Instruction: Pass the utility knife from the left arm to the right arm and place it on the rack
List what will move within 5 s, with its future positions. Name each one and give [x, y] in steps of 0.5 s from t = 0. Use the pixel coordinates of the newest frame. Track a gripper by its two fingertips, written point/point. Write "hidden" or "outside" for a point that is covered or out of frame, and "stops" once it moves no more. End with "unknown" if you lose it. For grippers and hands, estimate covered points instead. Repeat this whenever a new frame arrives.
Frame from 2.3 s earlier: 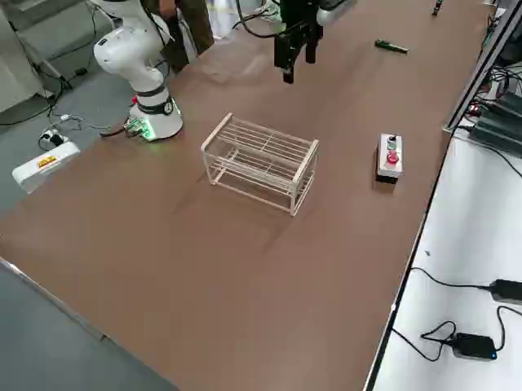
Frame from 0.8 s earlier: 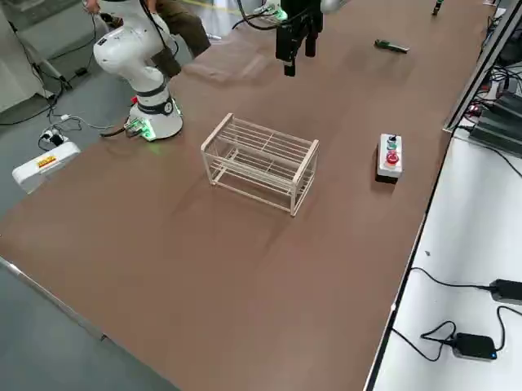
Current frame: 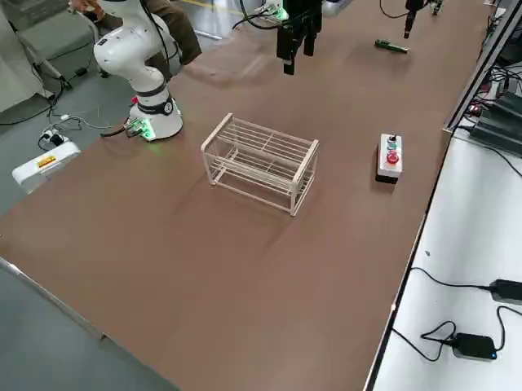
dark green utility knife: [391, 46] [391, 46] [391, 46] [391, 46] [394, 41] [397, 37] [400, 33] hidden hidden hidden hidden
robot's left gripper: [410, 37]/[412, 29] [404, 48]/[407, 41] [403, 51]/[406, 44] [402, 52]/[405, 46] [402, 52]/[404, 48] [404, 51]/[406, 47] [414, 34]/[413, 31] [420, 0]/outside outside outside outside
robot's right gripper: [288, 73]/[306, 56] [288, 73]/[306, 56] [288, 73]/[306, 56] [288, 74]/[306, 57] [288, 74]/[306, 57] [289, 73]/[307, 56] [291, 70]/[308, 53] [292, 70]/[309, 53] [307, 57]/[317, 40] [328, 34]/[320, 19] outside

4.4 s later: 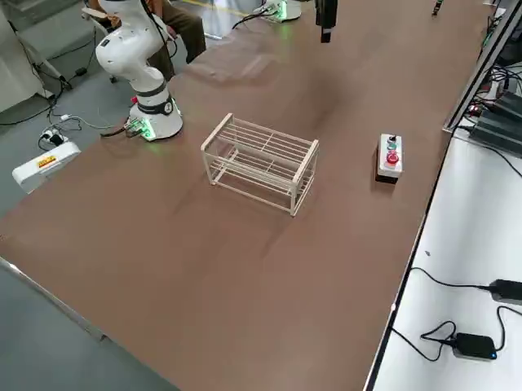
robot's right gripper: [323, 42]/[318, 26] [340, 2]/outside outside outside outside outside outside outside outside stops

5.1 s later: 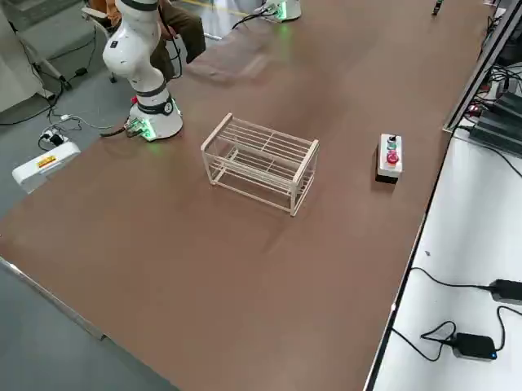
dark green utility knife: hidden hidden hidden [365, 2] [332, 52] [303, 95] [292, 112] [282, 129] [277, 136] [275, 140] [272, 143]
robot's right gripper: outside outside outside outside [329, 39]/[334, 33] [287, 93]/[295, 86] [278, 118]/[286, 110] [274, 129]/[282, 121] [271, 137]/[278, 129] [269, 139]/[276, 131] [264, 146]/[271, 138]

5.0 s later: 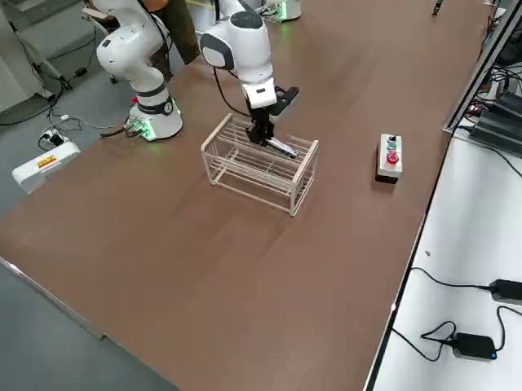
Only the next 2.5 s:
robot's right gripper: [264, 146]/[271, 138] [263, 149]/[269, 141] [260, 146]/[275, 129] [264, 101]/[280, 83] [276, 63]/[294, 43] [274, 58]/[295, 41]

